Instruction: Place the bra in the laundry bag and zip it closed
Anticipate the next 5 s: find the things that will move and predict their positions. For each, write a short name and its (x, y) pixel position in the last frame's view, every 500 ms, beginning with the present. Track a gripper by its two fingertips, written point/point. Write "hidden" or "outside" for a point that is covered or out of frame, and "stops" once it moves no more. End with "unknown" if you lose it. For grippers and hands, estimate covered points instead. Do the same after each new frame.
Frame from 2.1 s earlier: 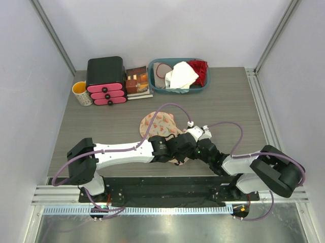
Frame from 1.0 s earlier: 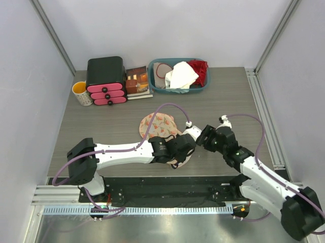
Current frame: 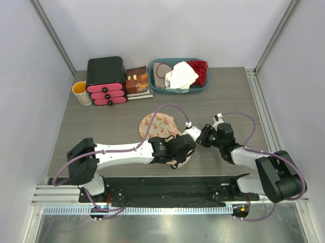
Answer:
peach patterned laundry bag: (165, 137) (164, 137) (163, 138) (162, 138) (162, 138) (160, 136) (158, 133) (159, 131) (163, 129) (164, 129) (169, 130)
navy blue bra: (174, 156) (174, 157) (175, 157) (174, 157) (173, 157) (172, 152) (171, 145) (170, 142) (168, 145) (169, 144) (173, 148)
robot's left gripper: (182, 153)/(183, 153) (183, 153)/(183, 153) (184, 152)/(184, 152) (182, 153)/(182, 153) (180, 153)/(182, 155) (175, 165)/(180, 167) (163, 160)/(172, 162) (152, 151)/(161, 154) (144, 152)/(151, 153) (165, 160)/(171, 161) (169, 162)/(175, 163)
robot's right gripper: (190, 137)/(192, 138) (186, 142)/(186, 142) (182, 140)/(182, 140) (186, 142)/(191, 144) (189, 145)/(194, 146) (192, 135)/(200, 138) (179, 130)/(182, 131) (177, 150)/(180, 151) (183, 133)/(190, 136) (171, 125)/(179, 130) (177, 131)/(178, 132)

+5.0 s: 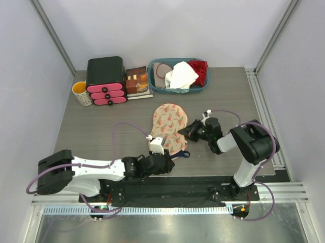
peach patterned laundry bag: (169, 131) (166, 135) (164, 138) (164, 138) (164, 138) (164, 138) (162, 140) (159, 142) (160, 142) stops
navy blue bra: (174, 148) (168, 153) (165, 156) (165, 156) hidden hidden hidden hidden hidden hidden hidden
robot's left gripper: (169, 163)/(174, 163) (158, 166)/(163, 166) (153, 166)/(160, 168) (162, 156)/(172, 162) (162, 157)/(169, 163) (163, 157)/(164, 158) (164, 157)/(165, 157) (167, 158)/(167, 158) stops
robot's right gripper: (178, 132)/(179, 132) (171, 138)/(174, 141) (177, 145)/(185, 149) (178, 159)/(184, 159) (175, 166)/(181, 166) (174, 167)/(176, 167) (172, 165)/(172, 165) (170, 159)/(170, 159) (171, 157)/(171, 157) (174, 162)/(175, 162) (168, 165)/(168, 165)

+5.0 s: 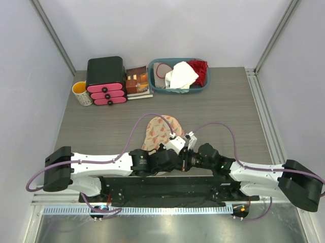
navy blue bra: hidden hidden (161, 166) (163, 166) (163, 166) (163, 165) (165, 162) (166, 159) hidden (152, 158) (151, 157)
robot's left gripper: (167, 157)/(167, 157) (169, 159)/(169, 160) (169, 159)/(169, 159) (168, 157)/(168, 158) (167, 156)/(167, 156) (167, 158)/(167, 158) (164, 159)/(172, 166) (174, 178)/(176, 180) (158, 168)/(161, 169) (145, 154)/(147, 155) (144, 167)/(148, 167)
robot's right gripper: (168, 165)/(168, 165) (167, 158)/(167, 158) (171, 153)/(172, 153) (174, 159)/(178, 158) (177, 161)/(187, 159) (180, 151)/(186, 150) (177, 138)/(187, 140) (172, 127)/(182, 130) (175, 130)/(177, 131) (184, 143)/(185, 144) (186, 143)/(187, 144)

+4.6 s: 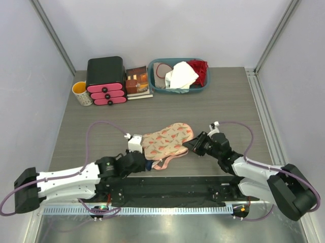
peach patterned laundry bag: (167, 143) (167, 143) (170, 141) (173, 140) (174, 138) (175, 137) (175, 136) (176, 136) stops
navy blue bra: (152, 158) (151, 156) hidden hidden hidden (151, 140) (151, 139) (152, 137) (152, 136) (152, 139) (152, 143)
robot's left gripper: (145, 160)/(147, 160) (148, 168)/(151, 169) (158, 160)/(161, 161) (166, 155)/(168, 156) (170, 155)/(175, 155) (166, 155)/(172, 154) (166, 151)/(171, 150) (166, 148)/(167, 148) (160, 148)/(161, 148) (157, 150)/(157, 150) (158, 154)/(158, 154)
robot's right gripper: (184, 144)/(185, 145) (188, 141)/(189, 142) (191, 139)/(192, 141) (193, 140)/(194, 142) (195, 140)/(196, 142) (195, 140)/(196, 142) (195, 140)/(196, 143) (194, 139)/(195, 142) (197, 141)/(198, 143) (204, 136)/(205, 137) (203, 134)/(208, 136)

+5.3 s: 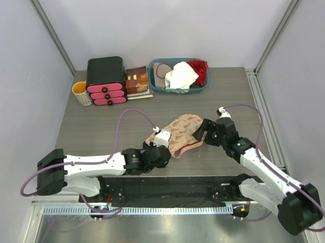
peach patterned laundry bag: (177, 136) (181, 135) (178, 133) (176, 133) (171, 134) stops
navy blue bra: (152, 145) hidden hidden hidden hidden (171, 156) hidden hidden hidden hidden hidden
robot's left gripper: (165, 155)/(165, 155) (176, 154)/(176, 154) (177, 156)/(177, 157) (177, 157)/(178, 157) (174, 155)/(180, 158) (164, 157)/(172, 163) (164, 159)/(171, 164) (163, 158)/(170, 164) (162, 159)/(167, 164) (165, 158)/(165, 158) (169, 150)/(169, 150)
robot's right gripper: (194, 134)/(206, 138) (182, 146)/(189, 151) (180, 143)/(184, 147) (178, 142)/(183, 147) (178, 143)/(179, 145) (178, 143)/(180, 145) (179, 143)/(180, 145) (178, 143)/(180, 145) (178, 143)/(179, 145) (176, 140)/(181, 145) (184, 145)/(194, 148)

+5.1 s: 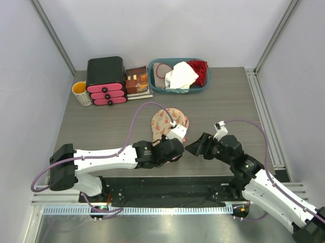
peach patterned laundry bag: (170, 134) (171, 135) (173, 135) (170, 137) (165, 140) (160, 143) (160, 143) stops
navy blue bra: hidden (170, 154) (170, 154) (174, 156) (178, 156) (177, 153) (175, 149) stops
robot's left gripper: (171, 148)/(171, 148) (178, 146)/(178, 146) (179, 147)/(179, 147) (184, 152)/(185, 152) (188, 157)/(188, 157) (182, 151)/(182, 151) (176, 146)/(176, 146) (175, 145)/(175, 145) (175, 145)/(175, 145) (178, 152)/(178, 152) (178, 153)/(178, 153)
robot's right gripper: (185, 148)/(195, 150) (179, 155)/(182, 155) (176, 154)/(177, 154) (179, 148)/(179, 148) (180, 145)/(180, 145) (176, 146)/(180, 146) (181, 153)/(188, 153) (179, 163)/(184, 163) (177, 164)/(179, 164) (176, 157)/(176, 157) (172, 155)/(174, 155)

